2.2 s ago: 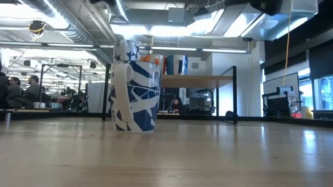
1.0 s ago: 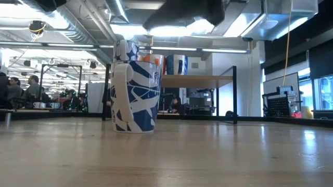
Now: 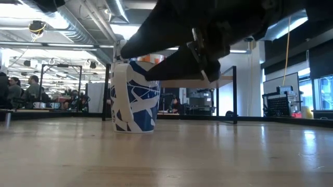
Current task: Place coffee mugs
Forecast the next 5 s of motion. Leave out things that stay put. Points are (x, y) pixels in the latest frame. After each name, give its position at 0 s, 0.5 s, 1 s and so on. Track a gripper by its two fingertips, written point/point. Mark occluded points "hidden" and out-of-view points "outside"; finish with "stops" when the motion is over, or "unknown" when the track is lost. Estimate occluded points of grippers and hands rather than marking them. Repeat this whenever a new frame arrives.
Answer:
blue and white abstract-patterned mug: (136, 97) (136, 97) (134, 96) (132, 96) (126, 95) (121, 81) (133, 40) (147, 42) (152, 48) (154, 55) (154, 57)
robot's left gripper: (54, 11)/(47, 2) (55, 11)/(49, 3) (55, 11)/(49, 2) (57, 12)/(51, 3) (57, 12)/(51, 4) (51, 8)/outside outside outside outside outside outside
robot's right gripper: (124, 56)/(146, 77) (103, 74)/(127, 88) (98, 76)/(121, 87) (90, 86)/(114, 93) (89, 87)/(98, 89) (79, 58)/(79, 58) outside (136, 14)/(136, 14) (145, 30)/(145, 30) (145, 45)/(145, 45) (144, 47)/(144, 47)

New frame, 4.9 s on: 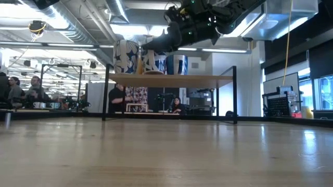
robot's left gripper: outside outside outside outside outside outside (57, 3)/outside (21, 12)/outside outside outside outside
robot's right gripper: (144, 47)/(144, 47) (142, 51)/(143, 51) (144, 54)/(144, 55) (145, 56)/(146, 58) (150, 56)/(152, 58) (168, 49)/(170, 53) (150, 3)/(153, 15) outside/(155, 9) (154, 10)/(165, 28) (154, 10)/(165, 28) (168, 18)/(175, 32)

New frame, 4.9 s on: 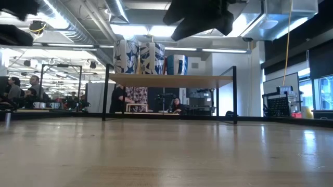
red and white striped mug: hidden (50, 37) (133, 59) (153, 94) (157, 97) (157, 97) (157, 97) (157, 97) (156, 91) (155, 76) (160, 59)
robot's left gripper: outside (59, 47)/(58, 46) (144, 69)/(144, 69) (155, 91)/(154, 91) (161, 96)/(160, 95) (169, 43)/(168, 38) outside (91, 7)/outside (86, 13)/(83, 0) (86, 14)/(83, 2) outside
robot's right gripper: (165, 23)/(173, 37) (224, 14)/(223, 27) (293, 52)/(286, 67) (298, 63)/(290, 76) (296, 65)/(289, 77) (273, 57)/(265, 69) (215, 64)/(205, 82) (173, 88)/(174, 99) (135, 89)/(143, 98) (128, 85)/(128, 86) (143, 16)/(143, 17)

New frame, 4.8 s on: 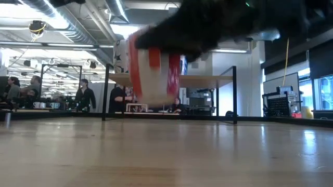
red and white striped mug: (155, 66) (169, 48) (183, 30) (180, 45) (177, 55) (177, 58) stops
robot's left gripper: (83, 6)/outside outside outside outside outside outside outside outside outside outside outside
robot's right gripper: (136, 46)/(136, 47) outside (174, 13)/(174, 13) (174, 29)/(174, 30) (171, 46)/(171, 46) (170, 50)/(170, 50) (171, 55)/(171, 56) (172, 57)/(173, 59) (179, 54)/(181, 57) (200, 44)/(201, 48) (209, 18)/(209, 23)

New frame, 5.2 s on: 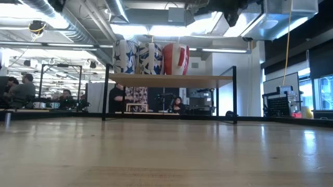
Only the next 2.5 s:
robot's left gripper: outside (67, 5)/(67, 5) (70, 10)/(69, 9) (66, 15)/(65, 14) (65, 15)/(64, 15) (61, 13)/(60, 13)
robot's right gripper: (206, 9)/(206, 9) outside (205, 13)/(205, 14) (212, 23)/(212, 24) (238, 28)/(238, 28) (253, 36)/(253, 36)

